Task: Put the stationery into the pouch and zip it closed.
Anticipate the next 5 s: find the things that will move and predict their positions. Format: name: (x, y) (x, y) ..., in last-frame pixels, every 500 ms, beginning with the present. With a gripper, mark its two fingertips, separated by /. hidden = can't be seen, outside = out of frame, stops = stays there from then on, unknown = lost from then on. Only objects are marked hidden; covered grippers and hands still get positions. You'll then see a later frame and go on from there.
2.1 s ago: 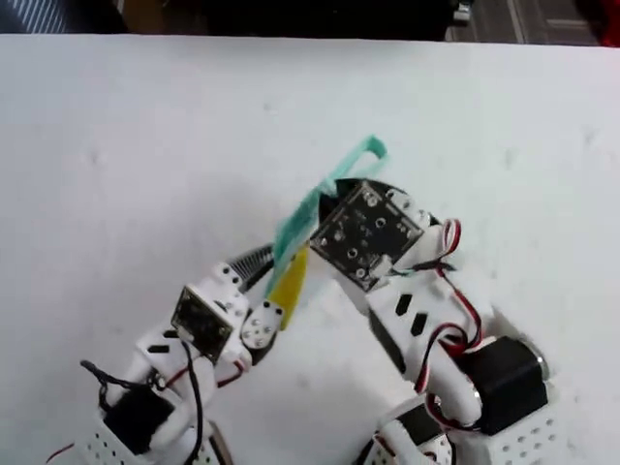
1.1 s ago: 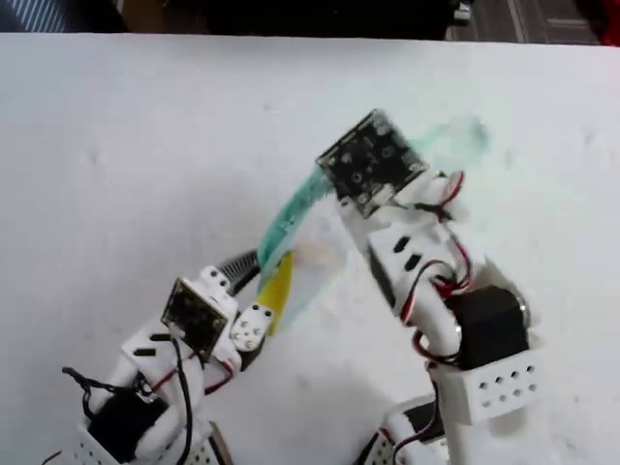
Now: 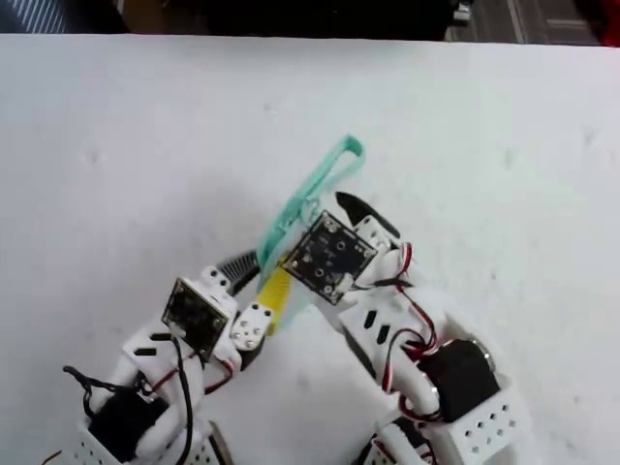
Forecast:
translucent zip pouch with mint trim: (303, 251) (300, 255) (305, 265) (313, 261) (321, 255) (324, 251) (324, 248) (324, 245) (293, 230) (237, 200) (227, 192)
left gripper: (281, 248)/(292, 251) (281, 248)/(292, 251) (287, 244)/(297, 260) (293, 255)/(304, 262) (298, 259)/(308, 265) (297, 258)/(308, 263) (294, 255)/(305, 260) (291, 252)/(302, 257) (269, 220)/(280, 225) (225, 168)/(235, 171) (238, 127)/(247, 132)
right gripper: (301, 224)/(336, 192) (300, 215)/(310, 206) (294, 230)/(307, 220) (317, 188)/(329, 180) (358, 177)/(368, 171) (387, 174)/(397, 169) (400, 163)/(411, 158) (414, 151)/(424, 146) (435, 146)/(512, 114) (437, 185)/(483, 173) (426, 215)/(457, 212)

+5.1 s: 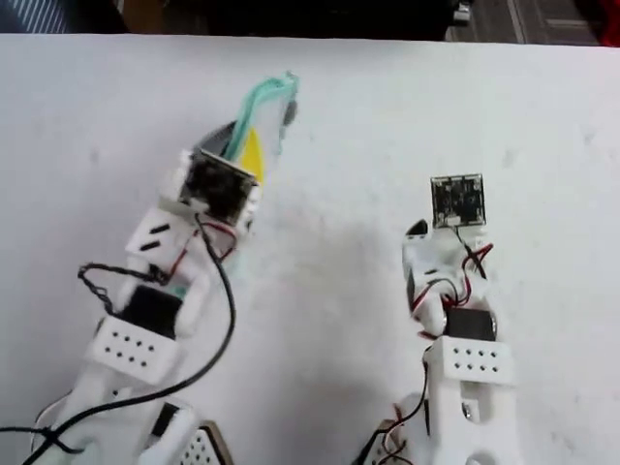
translucent zip pouch with mint trim: (228, 192) (282, 244) (272, 269) (278, 290) (283, 306) (283, 306) (283, 307) (284, 307) (284, 307) (290, 307) (307, 311)
left gripper: (243, 120)/(253, 125) (361, 184)/(368, 189) (360, 259)/(368, 270) (357, 245)/(380, 280) (323, 236)/(354, 284) (171, 247)/(179, 267) (134, 278)/(132, 288) (150, 308)/(150, 317) (163, 307)/(164, 316) (187, 294)/(189, 301) (200, 283)/(204, 290)
right gripper: (423, 220)/(454, 218) (435, 229)/(465, 230) (441, 229)/(471, 231) (441, 229)/(471, 231) (441, 229)/(471, 231) (445, 229)/(474, 232) (445, 234)/(473, 237) (446, 250)/(472, 251) (438, 259)/(463, 257) stops

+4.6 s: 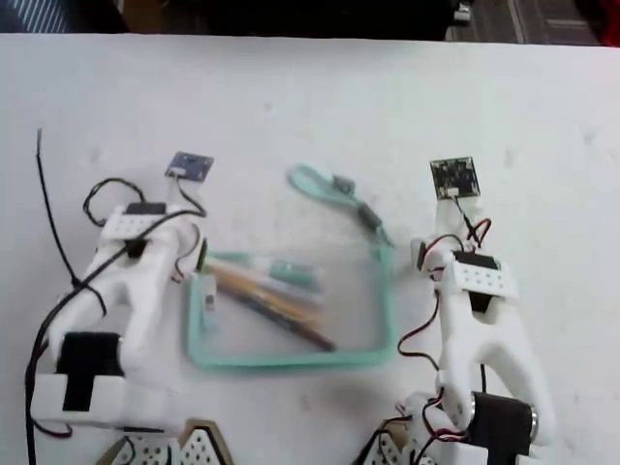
translucent zip pouch with mint trim: (292, 307) (311, 312) (326, 316) (326, 315) (326, 310) (328, 292) (331, 283) stops
left gripper: (192, 291)/(195, 297) (203, 281)/(206, 288) (222, 277)/(226, 283) (267, 291)/(270, 298) (272, 292)/(275, 299) (264, 288)/(267, 295) (229, 274)/(234, 280) (163, 194)/(173, 197) (118, 193)/(128, 195) (95, 270)/(104, 273) (78, 334)/(85, 337)
right gripper: (431, 261)/(456, 257) (435, 259)/(460, 255) (425, 268)/(448, 261) (369, 309)/(389, 292) (367, 306)/(387, 289) (370, 277)/(390, 262) (381, 256)/(404, 243) (412, 213)/(439, 205) (433, 220)/(454, 217) (459, 289)/(474, 287) (475, 343)/(485, 340)

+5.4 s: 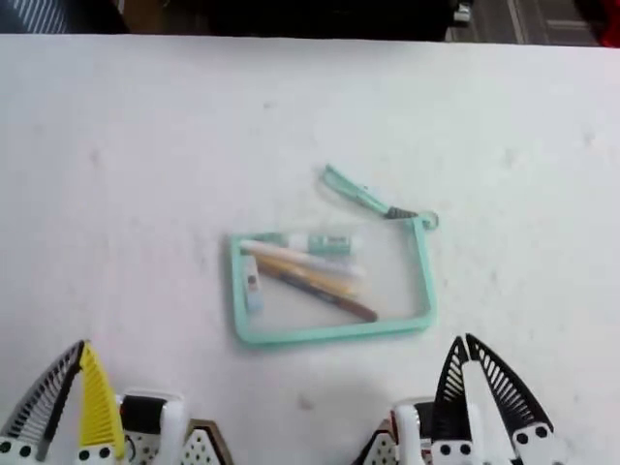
left gripper: (81, 340)/(88, 342) (133, 294)/(139, 297) (171, 245)/(179, 248) (184, 272)/(192, 275) (185, 304)/(192, 307) (184, 305)/(191, 308) stops
right gripper: (459, 336)/(468, 334) (449, 317)/(458, 315) (408, 282)/(417, 281) (384, 289)/(393, 287) (384, 310)/(393, 307) (372, 317)/(380, 314) (374, 316)/(383, 313) stops

